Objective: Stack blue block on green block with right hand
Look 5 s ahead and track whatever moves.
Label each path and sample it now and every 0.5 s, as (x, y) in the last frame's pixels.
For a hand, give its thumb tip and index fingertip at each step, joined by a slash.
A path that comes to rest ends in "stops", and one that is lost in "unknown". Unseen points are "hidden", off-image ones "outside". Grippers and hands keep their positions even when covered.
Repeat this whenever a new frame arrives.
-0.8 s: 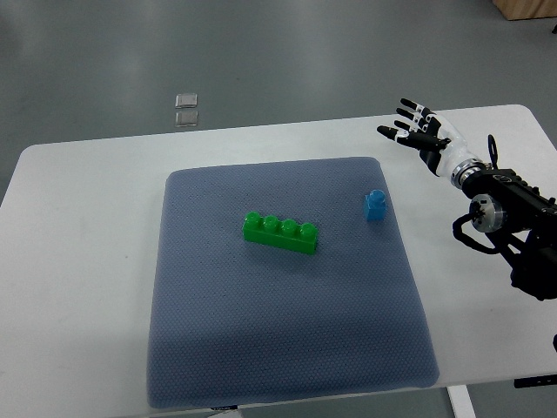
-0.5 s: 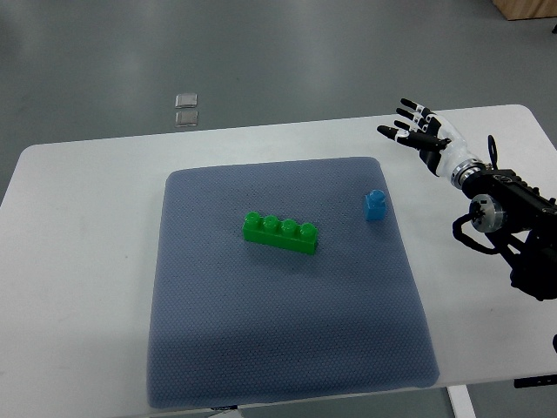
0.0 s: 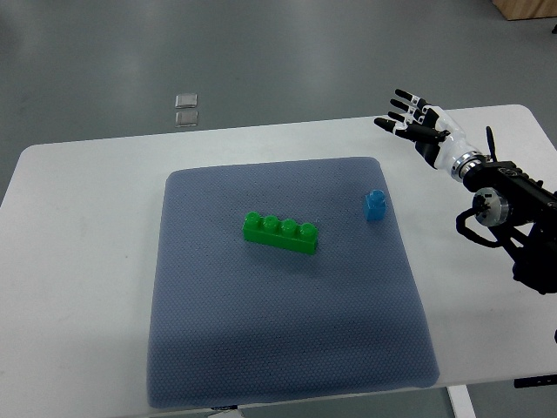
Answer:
white and black robot hand: (375, 121)/(396, 91) (375, 119)/(396, 88) (374, 122)/(391, 86) (369, 150)/(369, 100) (371, 194)/(349, 142) (380, 215)/(351, 174) (381, 212)/(355, 180) (385, 212)/(360, 185) (382, 212)/(360, 189) (383, 208)/(364, 191) (380, 206)/(363, 192)

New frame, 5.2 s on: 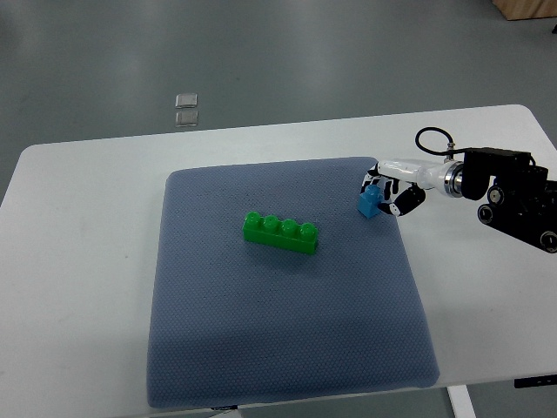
small blue block: (370, 202) (346, 170) (293, 192) (286, 203) (286, 214) (291, 219) (292, 221) (286, 217) stops
white and black robot hand: (379, 206)/(362, 192) (354, 175)/(336, 162) (304, 194)/(281, 185) (298, 204)/(274, 198) (298, 212)/(273, 208) (302, 218)/(277, 214) (304, 220)/(277, 215) (303, 221)/(263, 204) (311, 207)/(264, 173) (328, 175)/(302, 135) (347, 137)/(357, 102)

